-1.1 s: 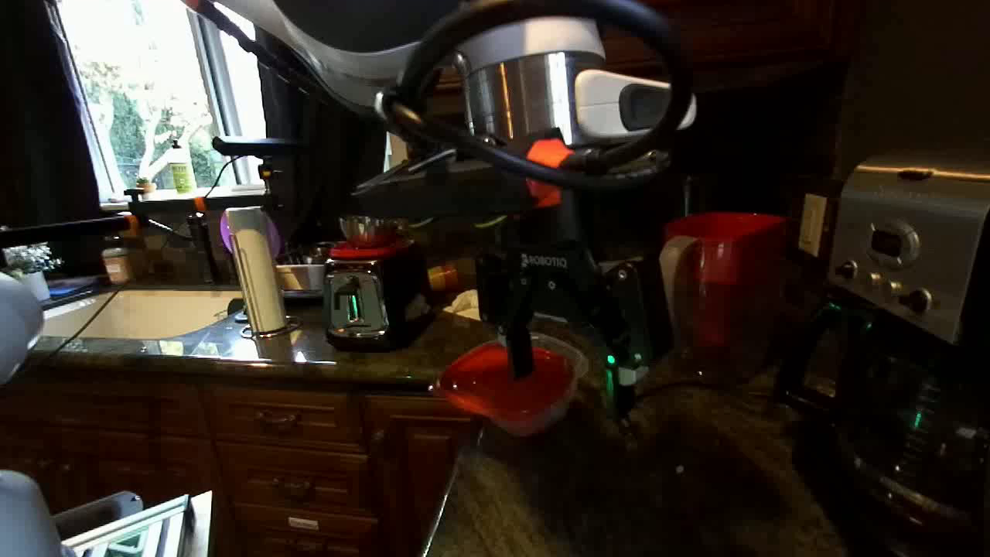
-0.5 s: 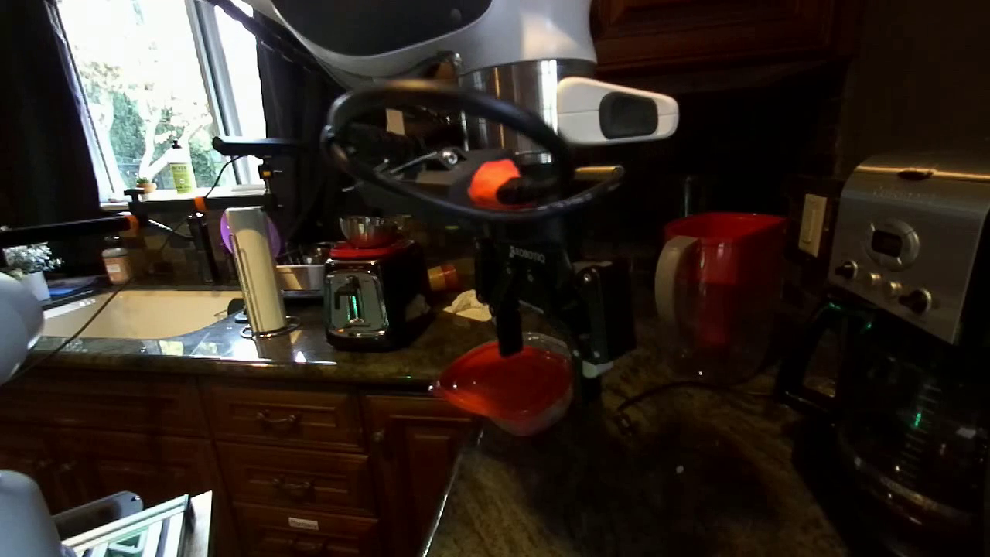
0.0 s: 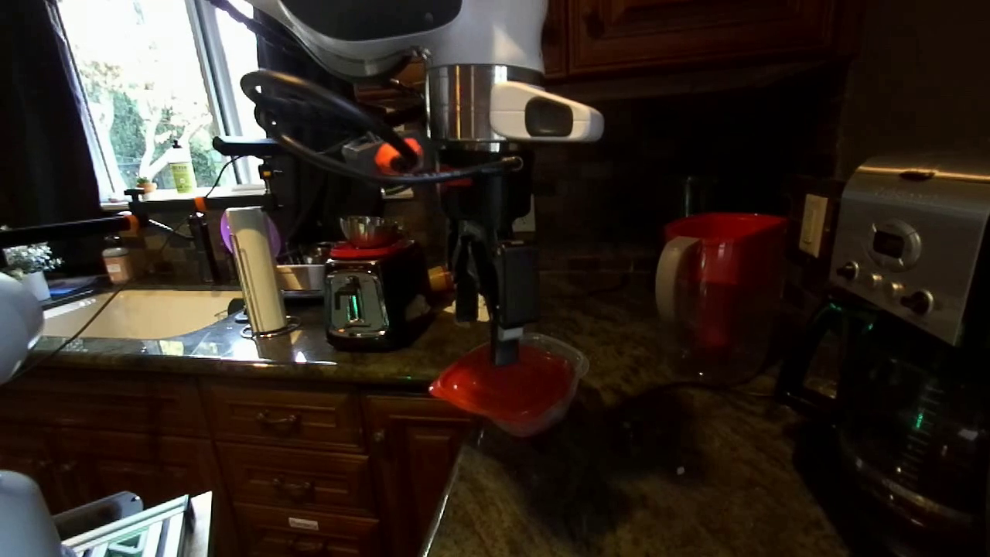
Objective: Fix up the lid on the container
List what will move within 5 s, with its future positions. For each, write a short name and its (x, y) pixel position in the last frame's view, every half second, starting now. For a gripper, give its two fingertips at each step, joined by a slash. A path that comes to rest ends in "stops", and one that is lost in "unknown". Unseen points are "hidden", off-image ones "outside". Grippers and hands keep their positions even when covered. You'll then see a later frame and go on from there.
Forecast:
red lid: (504, 381) (504, 381) (504, 381) (504, 381) (504, 381) (504, 381) (506, 381) (507, 381) (511, 369) (516, 354) (519, 350)
gripper: (505, 364)/(469, 324) (491, 365)/(469, 319) (464, 358)/(477, 315) (450, 365)/(481, 329) (454, 383)/(488, 348) (457, 404)/(478, 381) (473, 409)/(484, 396) (478, 416)/(488, 405) (502, 405)/(505, 402) (498, 380)/(500, 377) (487, 365)/(490, 362)

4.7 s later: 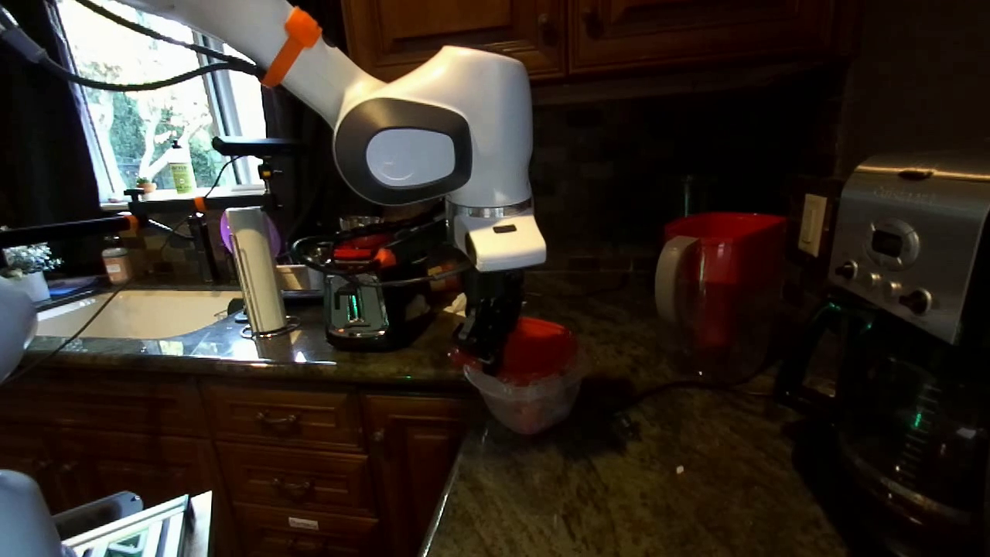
red lid: (518, 350) (520, 350) (521, 351) (523, 355) (526, 357) (529, 357) (530, 357) (529, 357) (529, 359) (533, 360) (555, 358)
clear plastic container: (524, 385) (526, 385) (527, 385) (529, 386) (531, 387) (534, 387) (535, 387) (535, 387) (535, 387) (539, 386) (559, 384)
gripper: (492, 373)/(495, 370) (485, 366)/(489, 362) (479, 366)/(483, 364) (477, 369)/(481, 367) (477, 377)/(482, 375) (471, 382)/(491, 373) (471, 370)/(518, 344) (507, 348)/(540, 316) (526, 358)/(542, 326) (530, 384)/(540, 349) (554, 390)/(559, 354)

